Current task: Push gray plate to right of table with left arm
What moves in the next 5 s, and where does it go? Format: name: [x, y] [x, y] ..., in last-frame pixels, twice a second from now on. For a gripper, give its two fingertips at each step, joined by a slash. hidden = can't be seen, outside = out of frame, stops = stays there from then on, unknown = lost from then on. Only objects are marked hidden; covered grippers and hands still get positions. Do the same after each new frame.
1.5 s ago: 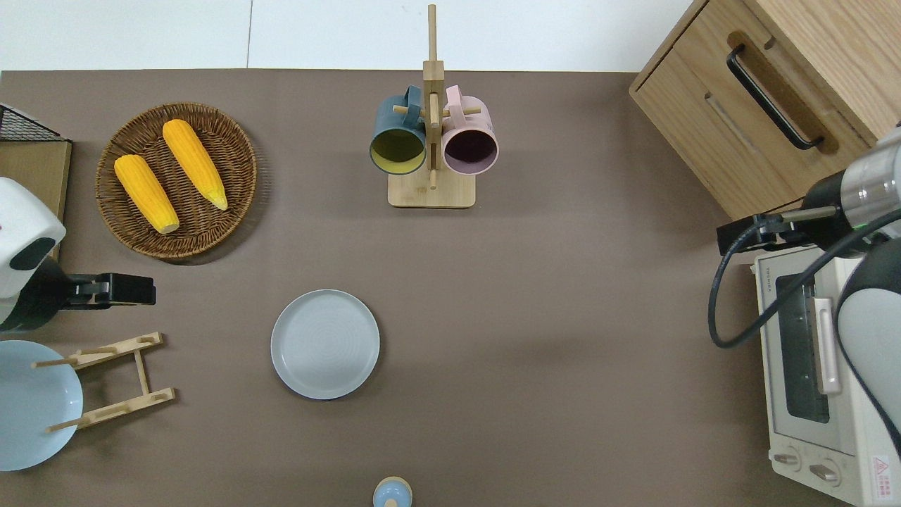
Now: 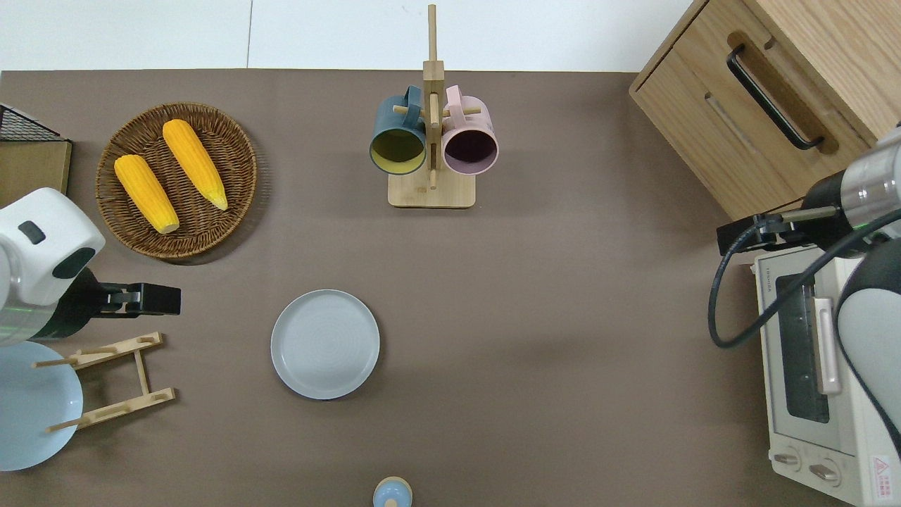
gray plate: [325, 344] [325, 344] [325, 344] [325, 344] [325, 344] [325, 344] [326, 344] [328, 344] [341, 347] [429, 347] [503, 346]
left gripper: [180, 296]/[180, 306] [232, 315]/[232, 323] [264, 327]/[264, 335] [282, 338]/[282, 346] [303, 355]/[303, 363] [303, 353]/[303, 364] [302, 352]/[302, 365] [301, 352]/[301, 363] [314, 349]/[314, 361] [408, 350]/[409, 361] [486, 350]/[488, 360]

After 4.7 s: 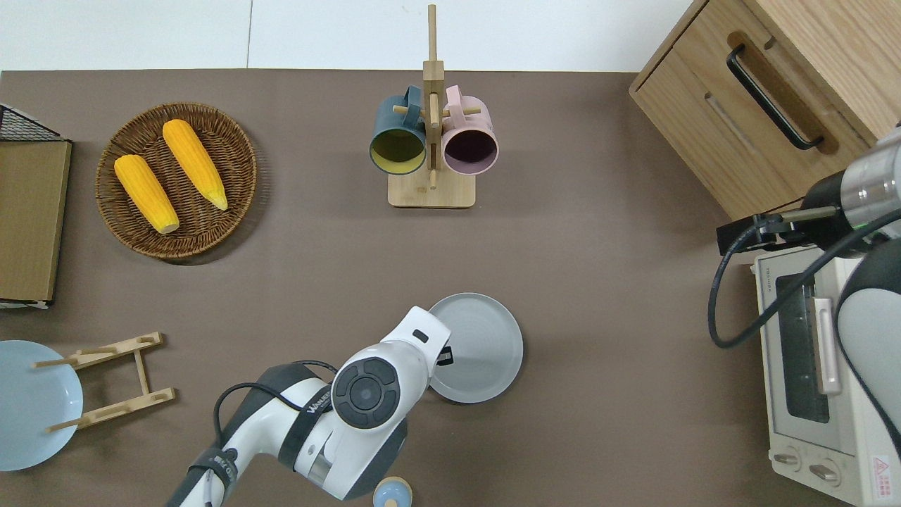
gray plate: [470, 348] [532, 344] [569, 333] [588, 332] [606, 329] stops
left gripper: [452, 351]/[453, 361] [517, 349]/[518, 359] [557, 343]/[559, 352] [577, 341]/[580, 350] [597, 338]/[601, 347] [599, 330]/[603, 340] [566, 318]/[569, 329] [491, 311]/[493, 323] [388, 303]/[388, 315] [284, 295]/[284, 307] [222, 290]/[221, 303]

